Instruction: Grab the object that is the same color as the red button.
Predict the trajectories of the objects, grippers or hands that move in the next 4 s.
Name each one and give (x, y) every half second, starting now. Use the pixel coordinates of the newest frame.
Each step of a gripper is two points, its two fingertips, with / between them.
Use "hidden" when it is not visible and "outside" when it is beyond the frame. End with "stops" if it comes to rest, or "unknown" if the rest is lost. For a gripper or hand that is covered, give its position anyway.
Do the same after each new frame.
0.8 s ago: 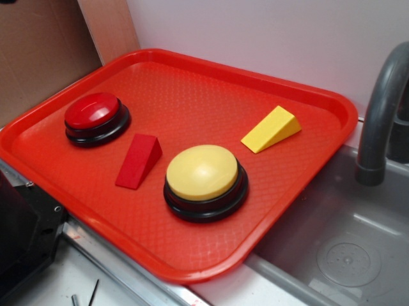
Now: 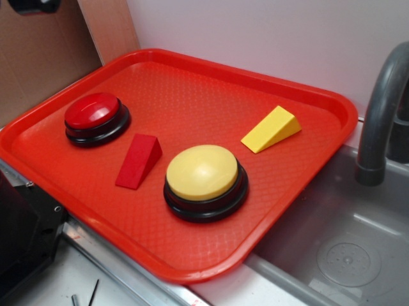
red wedge block: (139, 161) (139, 161) (139, 161) (139, 161) (139, 161) (139, 161) (138, 162) (135, 156) (127, 72)
robot's right gripper: outside/(42, 9) (47, 61)/(94, 49) (79, 101)/(128, 94) (92, 135)/(140, 129) (133, 139)/(177, 136) (137, 146)/(181, 146) (141, 152)/(180, 154) (137, 154)/(170, 155) (141, 72)/(177, 65)

